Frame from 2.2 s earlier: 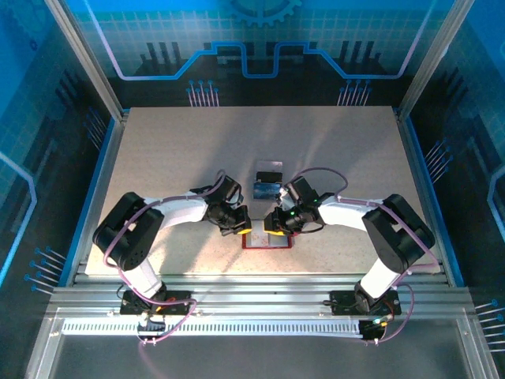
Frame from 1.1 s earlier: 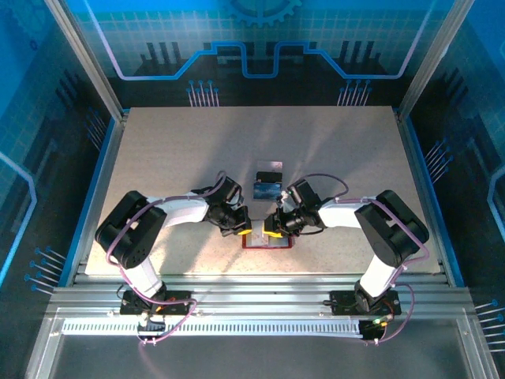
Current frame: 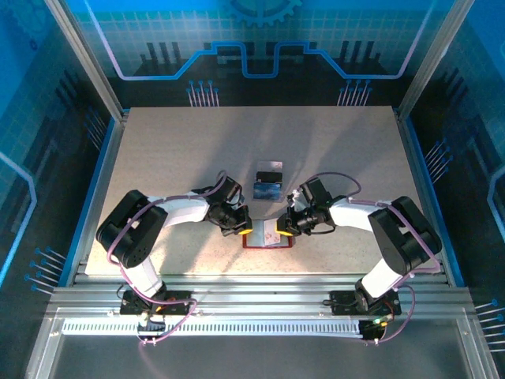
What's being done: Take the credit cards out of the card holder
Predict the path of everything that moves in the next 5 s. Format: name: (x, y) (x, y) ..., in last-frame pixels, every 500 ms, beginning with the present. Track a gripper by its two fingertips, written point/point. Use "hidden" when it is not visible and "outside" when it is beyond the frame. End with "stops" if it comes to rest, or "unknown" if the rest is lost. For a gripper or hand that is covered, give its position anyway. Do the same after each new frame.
robot's left gripper: (250, 230)/(250, 230) (255, 232)/(256, 231) (260, 231)/(261, 231) (252, 221)/(253, 221) (252, 221)/(253, 220) (266, 226)/(267, 226) (267, 232)/(267, 232) (266, 234)/(266, 234) (265, 235)/(265, 235) (265, 235)/(266, 234) (259, 222)/(261, 221)
robot's right gripper: (276, 230)/(278, 231) (277, 230)/(279, 231) (277, 230)/(279, 231) (281, 222)/(282, 222) (284, 220)/(286, 220) (286, 223)/(291, 224) (290, 226)/(294, 227) (287, 230)/(292, 232) (281, 232)/(284, 234) (280, 232)/(281, 232) (282, 225)/(282, 225)

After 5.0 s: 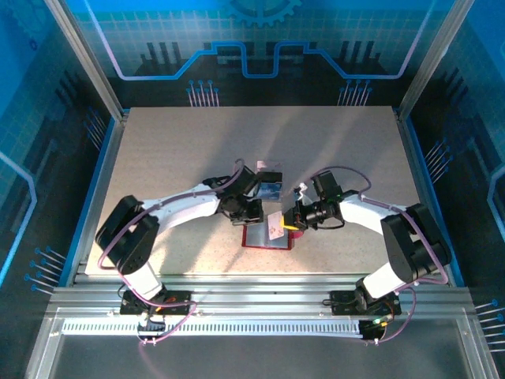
pink credit card: (275, 226) (273, 204) (272, 184) (270, 168) (271, 162) (272, 163) (270, 165) stops
robot's left gripper: (258, 221)/(260, 221) (237, 220)/(239, 219) (231, 223)/(233, 222) (226, 221)/(229, 220) (225, 221)/(228, 220) (225, 221)/(228, 220) (225, 222)/(228, 220) (221, 222)/(231, 218) (206, 214)/(231, 206) (173, 194)/(201, 189) (154, 187)/(183, 183)
robot's right gripper: (282, 225)/(282, 225) (281, 199)/(281, 199) (278, 186)/(279, 186) (273, 163)/(273, 163) (275, 161)/(275, 161) (274, 163)/(274, 163) (272, 165)/(272, 162) (274, 166)/(276, 157) (290, 180)/(302, 156) (314, 181)/(337, 165) (326, 184)/(352, 179)

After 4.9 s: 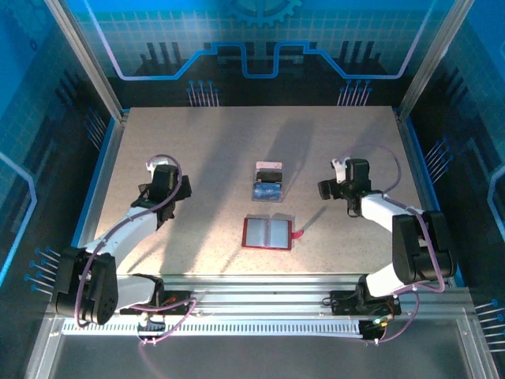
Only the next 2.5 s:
robot's left gripper: (152, 188)/(180, 182) (157, 182)/(184, 179) (165, 179)/(191, 178) stops

